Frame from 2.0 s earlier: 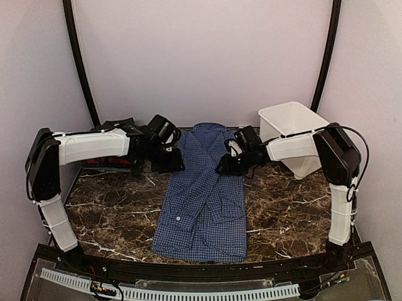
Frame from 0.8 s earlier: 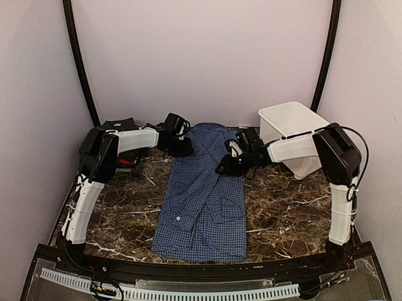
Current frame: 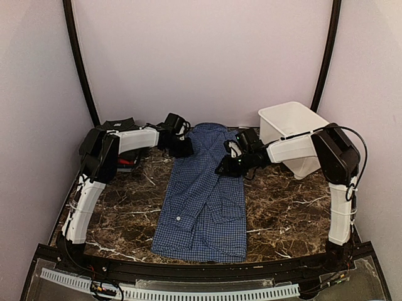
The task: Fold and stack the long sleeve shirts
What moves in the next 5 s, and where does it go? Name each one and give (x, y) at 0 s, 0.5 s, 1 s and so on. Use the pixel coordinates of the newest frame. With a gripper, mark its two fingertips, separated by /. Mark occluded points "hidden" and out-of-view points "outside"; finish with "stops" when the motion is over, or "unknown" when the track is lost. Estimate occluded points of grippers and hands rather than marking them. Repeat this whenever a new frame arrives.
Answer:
blue checked long sleeve shirt: (203, 198) (203, 198) (203, 198) (203, 198) (203, 198) (203, 198) (202, 197) (195, 192) (190, 189) stops
robot's left gripper: (189, 154)/(194, 153) (192, 153)/(192, 153) (189, 150)/(190, 150) (188, 145)/(188, 145) (180, 142)/(187, 141) (174, 158)/(182, 156) (179, 157)/(180, 157) (160, 155)/(160, 154) (151, 152)/(159, 149) (146, 185)/(156, 182) (142, 211)/(151, 208)
robot's right gripper: (216, 172)/(222, 173) (219, 172)/(219, 173) (222, 177)/(222, 177) (223, 176)/(223, 176) (222, 175)/(229, 176) (226, 168)/(234, 168) (232, 171)/(241, 171) (231, 171)/(240, 171) (225, 180)/(234, 179) (228, 201)/(236, 199) (230, 214)/(239, 213)

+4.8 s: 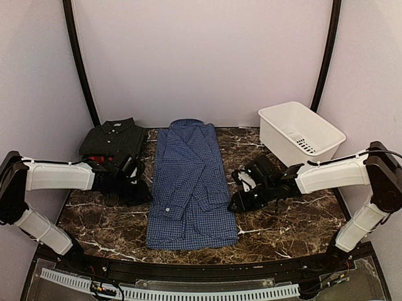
blue checked long sleeve shirt: (190, 189) (190, 189) (190, 189) (190, 189) (192, 192) (194, 198) (190, 184) (187, 174) stops
robot's left gripper: (143, 202)/(153, 199) (146, 211)/(154, 207) (150, 211)/(157, 208) (157, 213)/(161, 211) (159, 219)/(160, 218) (161, 225)/(162, 224) (160, 192)/(160, 191) (161, 180)/(161, 180) (153, 179)/(160, 166) (144, 192)/(155, 181) (148, 211)/(159, 204)
robot's right gripper: (228, 209)/(237, 207) (227, 208)/(235, 208) (226, 202)/(234, 203) (223, 202)/(230, 204) (229, 206)/(229, 206) (232, 207)/(232, 207) (219, 177)/(219, 177) (214, 171)/(215, 171) (213, 162)/(223, 168) (223, 185)/(235, 186) (218, 196)/(228, 195)

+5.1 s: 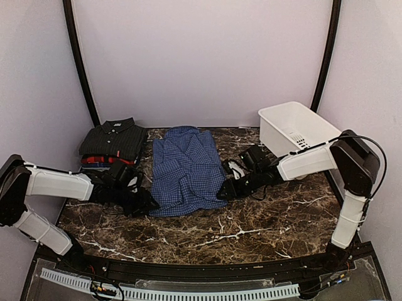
robot's left gripper: (151, 212)/(159, 207) (157, 204)/(158, 204) (162, 190)/(163, 190) (160, 163)/(160, 162) (161, 156)/(164, 151) (153, 146)/(163, 134) (144, 176)/(152, 169) (148, 194)/(156, 189) (152, 194)/(157, 191) (155, 192)/(156, 192) (155, 191)/(155, 190)
robot's right gripper: (217, 197)/(226, 196) (221, 195)/(222, 195) (216, 180)/(217, 180) (210, 159)/(210, 159) (208, 144)/(214, 147) (217, 156)/(226, 157) (219, 170)/(226, 169) (220, 177)/(227, 176) (221, 177)/(226, 177) (222, 179)/(222, 179) (229, 185)/(229, 185)

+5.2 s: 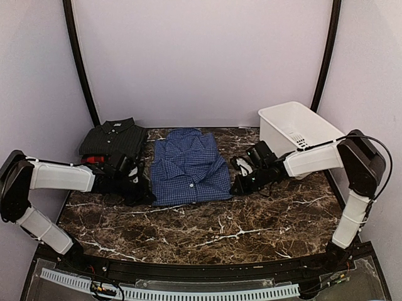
blue checked long sleeve shirt: (189, 170) (191, 179) (194, 186) stops
robot's left gripper: (156, 199)/(156, 199) (152, 227)/(156, 225) (143, 200)/(153, 195) (156, 187)/(164, 183) (168, 173)/(169, 173) (165, 180)/(166, 179) (162, 171)/(166, 169) (159, 190)/(167, 188) (167, 195)/(177, 191) (184, 175)/(191, 169) (179, 167)/(187, 161)
robot's right gripper: (230, 193)/(230, 193) (238, 222)/(240, 221) (228, 189)/(241, 187) (223, 183)/(235, 181) (219, 178)/(231, 176) (190, 171)/(196, 169) (183, 179)/(189, 178) (182, 173)/(190, 172) (186, 151)/(196, 150) (197, 160)/(207, 158) (212, 172)/(222, 170)

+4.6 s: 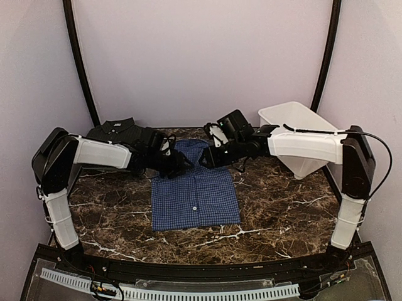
blue checked long sleeve shirt: (193, 187) (193, 187) (193, 187) (193, 187) (193, 187) (193, 187) (193, 187) (192, 189) (192, 188) (189, 172) (188, 174)
robot's left gripper: (185, 172)/(193, 166) (173, 168)/(181, 162) (155, 198)/(163, 194) (150, 227)/(157, 224) (148, 233)/(154, 230) (152, 233)/(157, 230) (156, 231)/(159, 229) (155, 232)/(155, 232) (159, 217)/(160, 217) (165, 159)/(166, 159) (168, 164)/(168, 164)
robot's right gripper: (200, 163)/(210, 161) (219, 177)/(228, 175) (233, 199)/(242, 197) (238, 217)/(246, 215) (237, 222)/(244, 221) (235, 221)/(241, 221) (235, 221)/(239, 221) (238, 222)/(238, 222) (235, 204)/(235, 204) (211, 143)/(211, 143) (212, 160)/(212, 160)

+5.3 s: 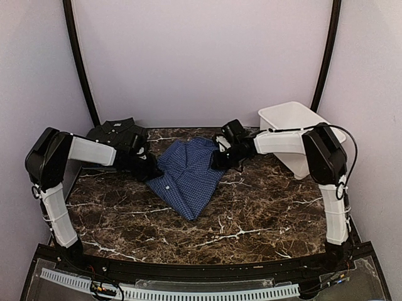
blue checked long sleeve shirt: (188, 175) (183, 181) (178, 190) (177, 195) (177, 196) (178, 196) (184, 194) (187, 186) (189, 177) (191, 185) (189, 190)
robot's left gripper: (162, 174)/(163, 174) (154, 181)/(154, 181) (135, 222)/(136, 222) (144, 242)/(145, 242) (144, 243)/(145, 243) (141, 242)/(141, 242) (141, 230)/(141, 229) (145, 212)/(145, 212) (150, 168)/(151, 168) (156, 179)/(157, 178) (153, 172)/(153, 172)
robot's right gripper: (211, 167)/(212, 167) (200, 205)/(208, 200) (213, 225)/(221, 220) (225, 226)/(234, 222) (222, 232)/(230, 230) (219, 235)/(222, 235) (228, 228)/(229, 228) (229, 199)/(230, 199) (214, 147)/(215, 147) (218, 169)/(218, 169) (218, 163)/(218, 163)

